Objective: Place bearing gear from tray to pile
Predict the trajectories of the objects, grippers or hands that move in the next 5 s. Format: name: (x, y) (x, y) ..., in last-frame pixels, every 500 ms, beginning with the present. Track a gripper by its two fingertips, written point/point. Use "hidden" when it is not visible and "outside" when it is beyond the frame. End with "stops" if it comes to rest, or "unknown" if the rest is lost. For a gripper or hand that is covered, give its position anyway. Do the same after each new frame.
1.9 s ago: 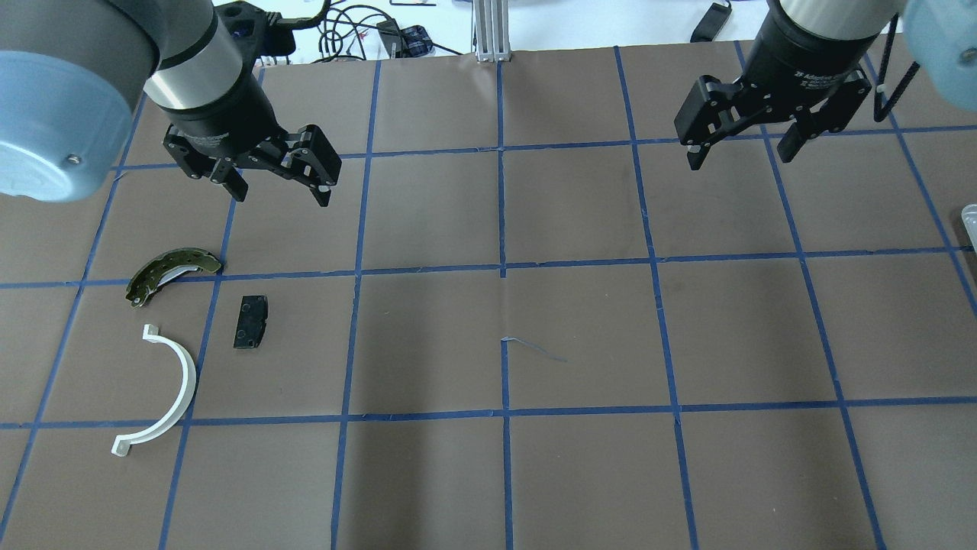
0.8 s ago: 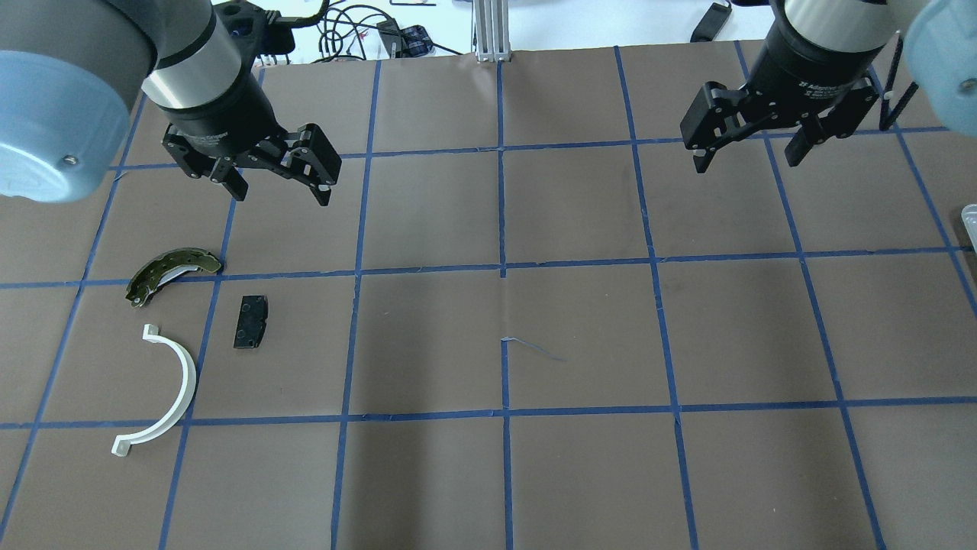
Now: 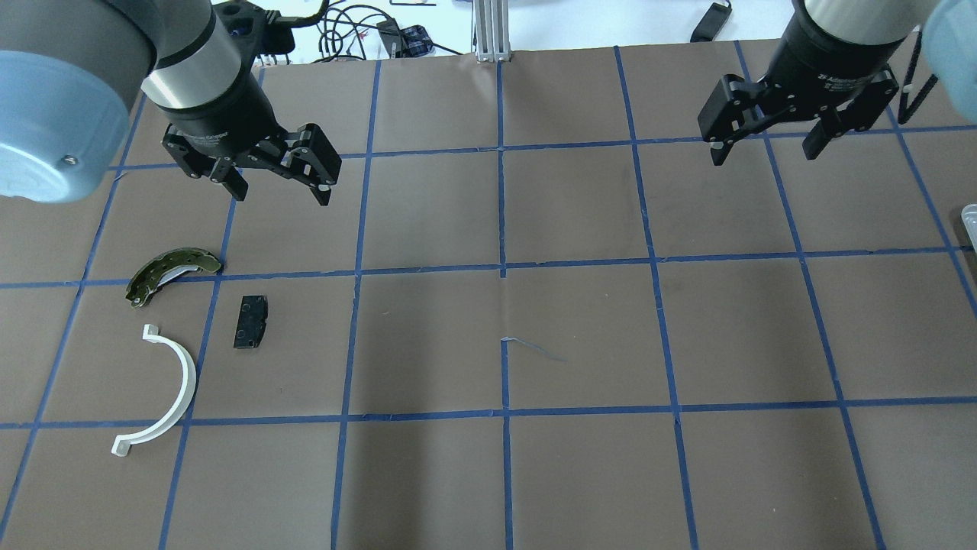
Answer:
robot's right gripper: (721, 158)/(806, 154) (811, 157)/(898, 151) (893, 173)/(973, 162) (959, 183)/outside outside outside outside outside outside outside outside

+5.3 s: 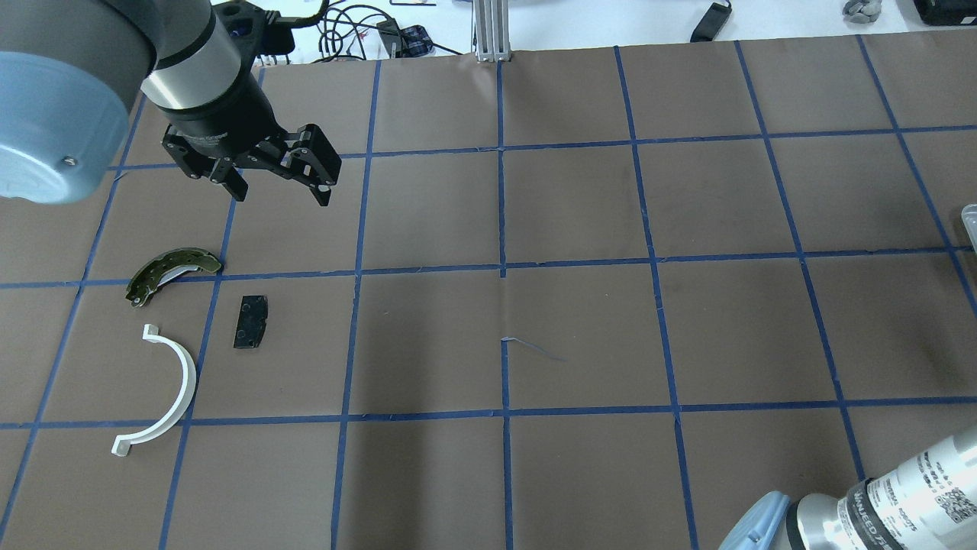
small black bearing gear: hidden hidden hidden (829, 223) (723, 224) (600, 256) (542, 279) (499, 298) (470, 312) stops
robot's left gripper: (248, 195)/(324, 199) (248, 195)/(324, 199) (248, 195)/(324, 199) (248, 195)/(324, 199) (248, 195)/(324, 199) (248, 195)/(324, 199) (248, 195)/(324, 199) (247, 195)/(323, 199) (245, 195)/(321, 198) (259, 203)/(332, 206) (316, 243)/(381, 244)
robot's right gripper: outside outside (944, 242)/(958, 236) (826, 224)/(841, 220) (701, 225)/(716, 223) (592, 253)/(607, 253) (508, 290)/(523, 291) (470, 306)/(485, 308) (456, 297)/(507, 301) (516, 261)/(573, 260) (631, 223)/(691, 218)

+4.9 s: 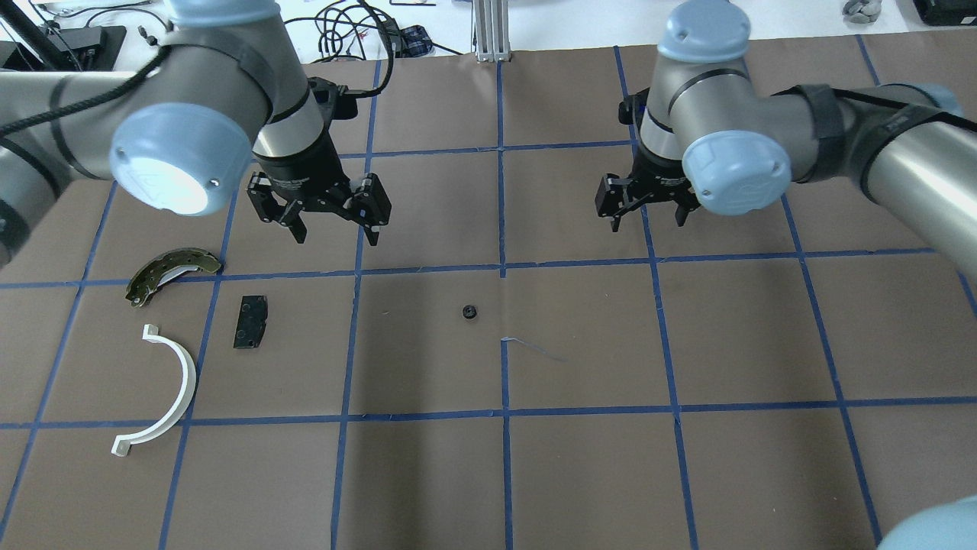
small black bearing gear: (470, 312) (470, 312) (470, 312) (470, 312) (470, 312) (468, 307) (461, 294) (354, 261) (260, 271) (224, 289) (206, 306)
robot's left gripper: (304, 236)/(370, 238) (393, 273)/(451, 275) (430, 294)/(485, 295) (437, 307)/(490, 309) (441, 307)/(489, 309) (459, 308)/(472, 309) (441, 279)/(455, 280) (349, 255)/(363, 257) (252, 268)/(265, 270) (202, 290)/(214, 292) (193, 297)/(215, 301)
robot's right gripper: (613, 228)/(673, 223) (742, 204)/(804, 195) (869, 214)/(930, 202) (947, 239)/outside outside outside outside outside outside outside outside

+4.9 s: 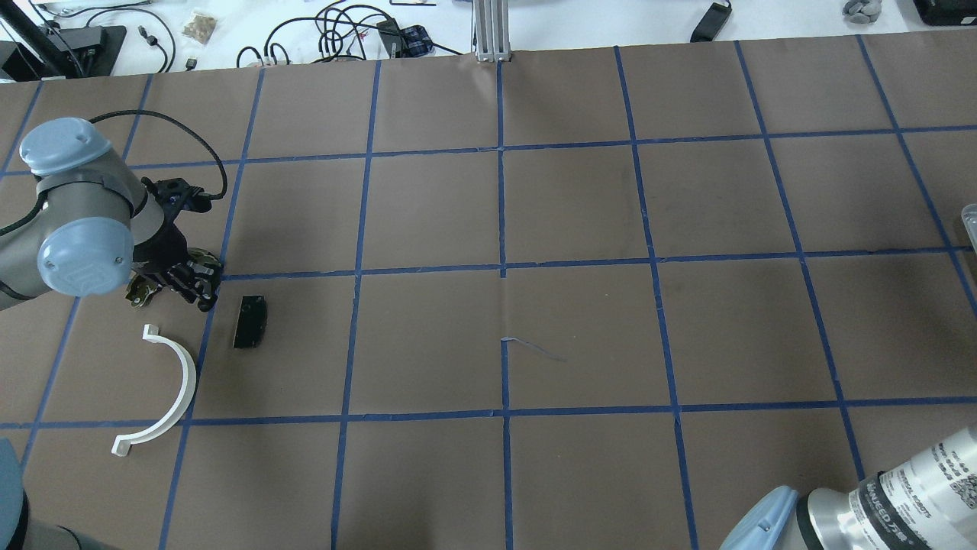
small black bearing gear: hidden hidden hidden hidden hidden hidden hidden (599, 223) (544, 253) (496, 283) (448, 312)
robot's left gripper: (197, 298)/(213, 301) (178, 286)/(227, 293) (230, 252)/(289, 254) (278, 205)/(347, 203) (266, 174)/(341, 177) (233, 185)/(311, 186) (229, 191)/(308, 191) stops
robot's right gripper: outside outside outside outside outside (824, 193)/(840, 192) (704, 200)/(720, 200) (594, 224)/(609, 224) (477, 275)/(492, 275) (436, 309)/(451, 309) (434, 301)/(472, 299)

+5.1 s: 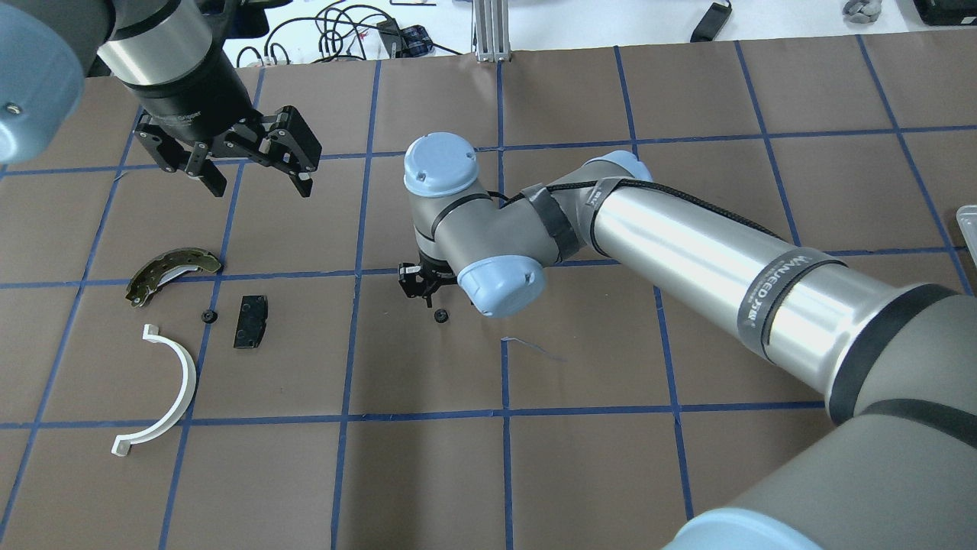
small black bearing gear: (441, 316) (441, 316) (441, 316) (441, 316) (441, 316) (441, 316) (441, 316) (441, 316) (401, 300) (354, 282) (294, 291)
robot's left gripper: (228, 192)/(307, 191) (253, 210)/(327, 209) (347, 257)/(410, 258) (393, 291)/(450, 291) (406, 305)/(461, 306) (411, 314)/(465, 316) (422, 313)/(459, 315) (435, 313)/(448, 313) (419, 287)/(433, 288) (342, 280)/(356, 282) (256, 287)/(270, 289)
robot's right gripper: (437, 294)/(481, 292) (541, 222)/(600, 218) (655, 192)/(724, 184) (688, 192)/(768, 181) (670, 203)/(751, 191) (671, 205)/(752, 192) (670, 196)/(751, 183) (668, 178)/(749, 165) stops

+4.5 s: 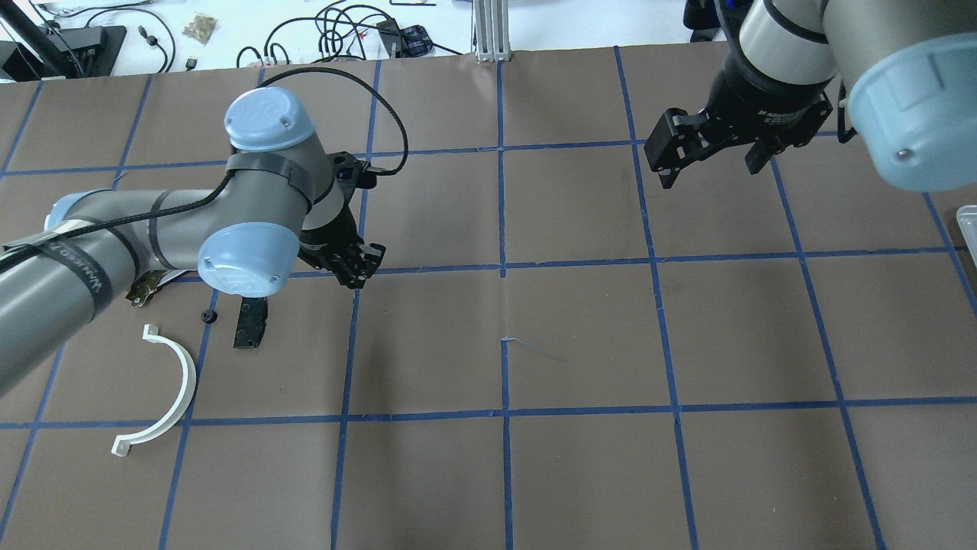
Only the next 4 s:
small black bearing gear: (353, 281) (291, 291) (233, 302) (212, 317) stops
robot's left gripper: (338, 280)/(352, 282) (253, 288)/(267, 290) (219, 308)/(233, 309) (207, 311)/(221, 311) (186, 304)/(229, 305) (188, 283)/(244, 286) (223, 224)/(286, 226) (250, 173)/(320, 180) (232, 175)/(309, 183)

